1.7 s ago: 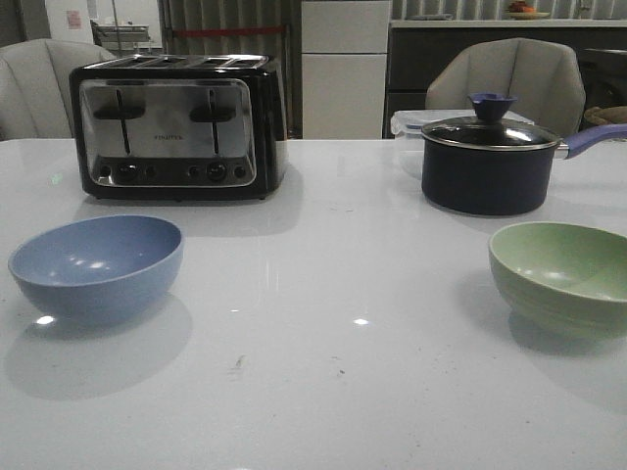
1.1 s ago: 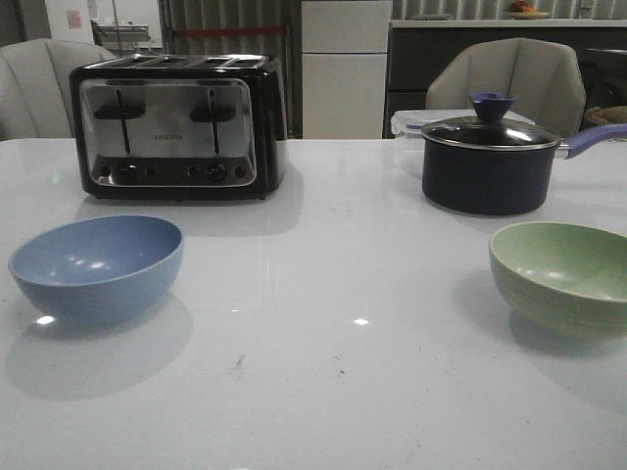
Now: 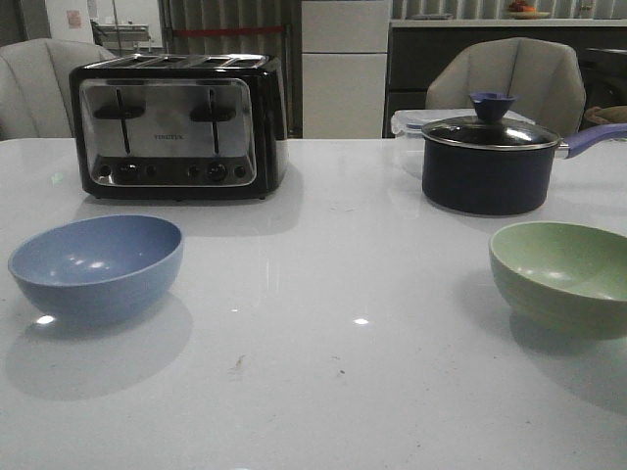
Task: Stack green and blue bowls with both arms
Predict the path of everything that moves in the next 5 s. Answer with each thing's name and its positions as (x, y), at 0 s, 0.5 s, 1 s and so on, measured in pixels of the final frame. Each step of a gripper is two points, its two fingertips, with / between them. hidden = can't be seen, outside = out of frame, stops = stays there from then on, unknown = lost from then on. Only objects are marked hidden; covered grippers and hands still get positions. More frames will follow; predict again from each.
green bowl: (570, 280) (570, 280) (569, 280) (475, 262) (380, 243) (313, 274) (311, 308) stops
robot's left gripper: outside outside outside outside outside outside outside outside outside outside outside/(19, 236)
robot's right gripper: outside outside outside outside (493, 200)/(514, 199) (357, 272)/(375, 268) (343, 287)/(384, 278) (401, 142)/(446, 132) (600, 148)/outside outside outside

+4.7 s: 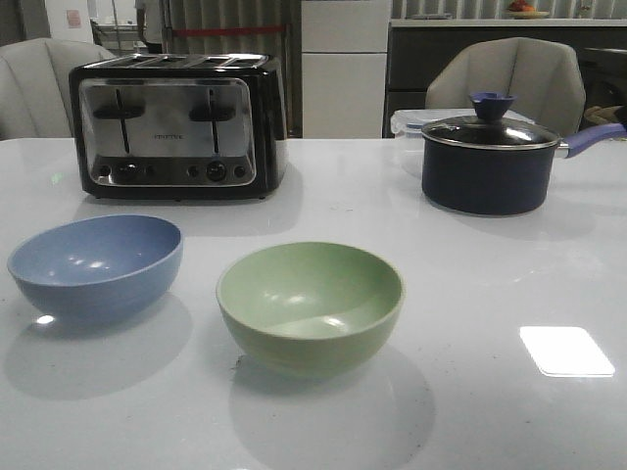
blue bowl: (96, 269) (95, 269) (85, 269) (156, 211) (247, 140) (287, 223) (303, 275) stops
robot's left gripper: outside outside/(47, 250) (17, 279)/(42, 280) (27, 215)/(41, 215) (193, 122)/(205, 122) (238, 212)/(249, 214) (245, 251)/(277, 254) (210, 150)/(244, 153) outside/(13, 57) outside outside

